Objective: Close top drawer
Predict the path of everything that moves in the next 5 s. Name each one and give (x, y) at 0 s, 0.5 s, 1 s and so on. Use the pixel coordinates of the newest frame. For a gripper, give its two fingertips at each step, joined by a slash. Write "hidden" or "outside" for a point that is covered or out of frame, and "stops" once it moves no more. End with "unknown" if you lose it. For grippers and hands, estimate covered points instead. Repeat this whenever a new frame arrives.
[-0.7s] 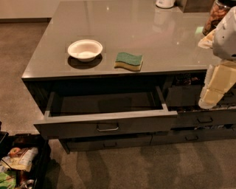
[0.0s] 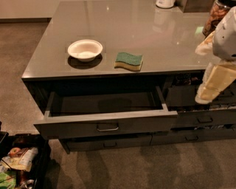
dark gray drawer: (105, 114) (105, 114) (105, 114) (105, 114) (105, 114) (105, 114) (105, 114) (105, 114) (105, 114) (105, 112) (105, 109)
robot gripper with yellow fingers: (197, 52)/(199, 101) (180, 83)/(182, 109) (164, 114)/(166, 118) (154, 128)/(156, 131) (154, 132)/(155, 135) (152, 134)/(154, 137) (150, 133)/(151, 136) (147, 132)/(147, 134) (143, 128)/(143, 130) (139, 122)/(139, 125) (138, 117)/(138, 120)

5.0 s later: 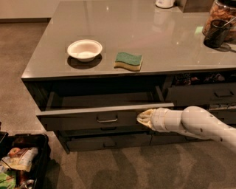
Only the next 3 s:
dark gray drawer: (105, 109) (105, 106) (105, 104) (105, 102) (105, 100) stops
robot gripper with yellow fingers: (138, 117)/(138, 120) (138, 111)/(138, 115) (137, 108)/(137, 111) (135, 105)/(135, 108) (133, 103)/(134, 106) (139, 106)/(139, 109) (144, 109)/(145, 112)

